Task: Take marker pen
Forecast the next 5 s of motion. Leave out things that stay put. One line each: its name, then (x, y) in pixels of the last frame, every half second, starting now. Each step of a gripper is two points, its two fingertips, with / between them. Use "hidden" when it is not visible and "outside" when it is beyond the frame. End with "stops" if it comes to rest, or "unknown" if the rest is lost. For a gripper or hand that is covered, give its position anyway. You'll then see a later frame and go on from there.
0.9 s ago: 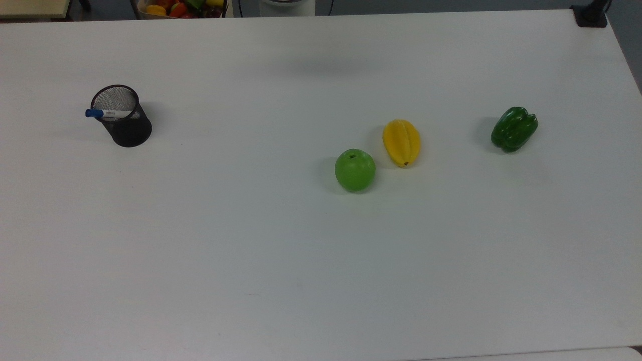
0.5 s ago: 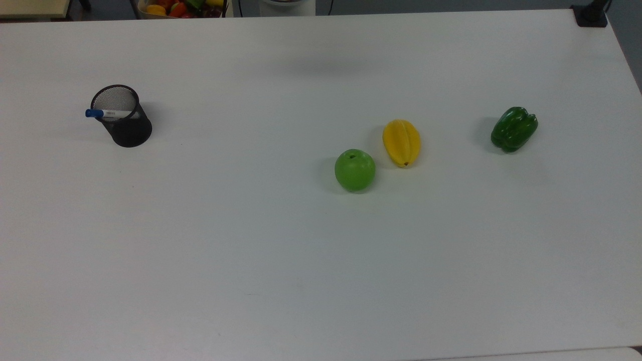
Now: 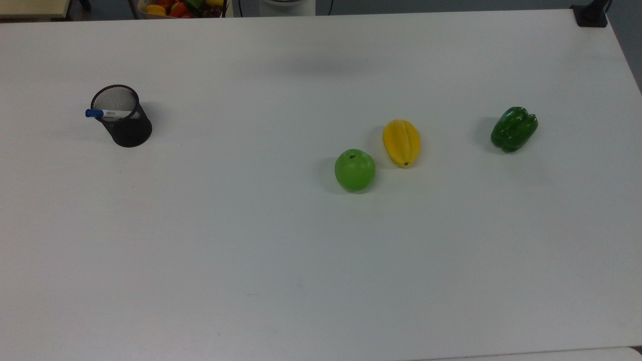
white marker pen with blue cap: (112, 114) (112, 114) (112, 114) (112, 114) (112, 114) (112, 114) (113, 115) (112, 116) (108, 114) (102, 106) (97, 83)
gripper: outside outside (139, 47)/(195, 50) (73, 65)/(125, 75) (48, 82)/(96, 93) (54, 100)/(95, 110) (68, 114)/(103, 122) (85, 122)/(103, 126) (90, 124)/(98, 125) (82, 117)/(91, 119) (75, 90)/(85, 92)

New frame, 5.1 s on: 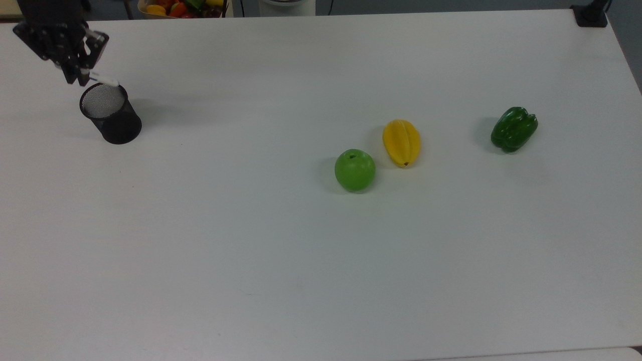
white marker pen with blue cap: (96, 77) (154, 47) (239, 57) (287, 94) (291, 129) (289, 140) (292, 145) (298, 150) (302, 150) (296, 151) (308, 149)
gripper: (75, 80)/(85, 82) (138, 48)/(149, 48) (234, 64)/(244, 64) (287, 118)/(296, 118) (291, 162)/(299, 161) (285, 178)/(292, 177) (287, 179)/(298, 178) (274, 178)/(311, 175) (264, 172)/(308, 169) (231, 94)/(282, 95) outside

